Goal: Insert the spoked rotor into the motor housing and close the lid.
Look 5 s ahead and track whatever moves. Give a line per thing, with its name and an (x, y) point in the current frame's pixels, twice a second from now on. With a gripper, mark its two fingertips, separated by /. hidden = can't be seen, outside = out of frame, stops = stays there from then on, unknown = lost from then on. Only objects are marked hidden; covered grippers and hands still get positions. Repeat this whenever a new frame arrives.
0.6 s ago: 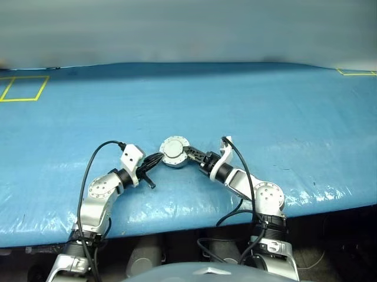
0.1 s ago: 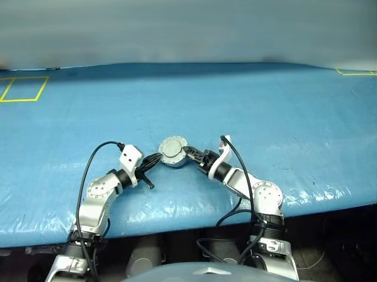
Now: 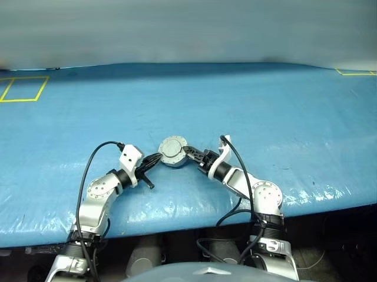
round gray motor housing with lid: (174, 151) (177, 143) (179, 135) (180, 130) (181, 125) (174, 126) (166, 130) (160, 135) (156, 139) (156, 139) (152, 138)
left gripper: (161, 153)/(163, 155) (160, 152)/(162, 154) (160, 151)/(162, 152) (161, 149)/(160, 151) (161, 147)/(158, 150) (155, 138)/(155, 144) (152, 134)/(154, 143) (155, 131)/(156, 143) (158, 130)/(157, 144) (158, 130)/(157, 144) (154, 129)/(153, 142)
right gripper: (182, 147)/(186, 154) (186, 139)/(188, 147) (189, 132)/(191, 140) (191, 128)/(192, 136) (192, 124)/(194, 131) (185, 124)/(188, 132) (177, 127)/(180, 135) (172, 132)/(176, 139) (167, 136)/(172, 143) stops

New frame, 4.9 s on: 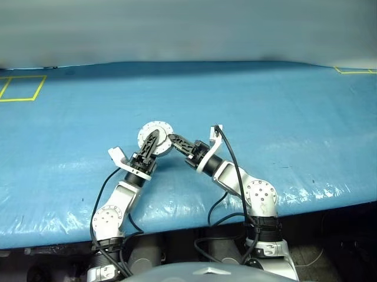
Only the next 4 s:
round gray motor housing with lid: (156, 139) (136, 133) (116, 128) (100, 130) stops
left gripper: (158, 130)/(157, 143) (137, 124)/(137, 136) (116, 117)/(118, 129) (98, 116)/(103, 126) (80, 124)/(74, 143) (162, 130)/(178, 148) (166, 137)/(181, 156) (164, 135)/(180, 152) (161, 133)/(177, 150)
right gripper: (168, 135)/(172, 143) (171, 131)/(175, 139) (174, 127)/(178, 136) (176, 127)/(180, 136) (180, 132)/(196, 131) (197, 136)/(216, 126) (200, 145)/(220, 133) (197, 144)/(217, 131) (195, 142)/(215, 129)

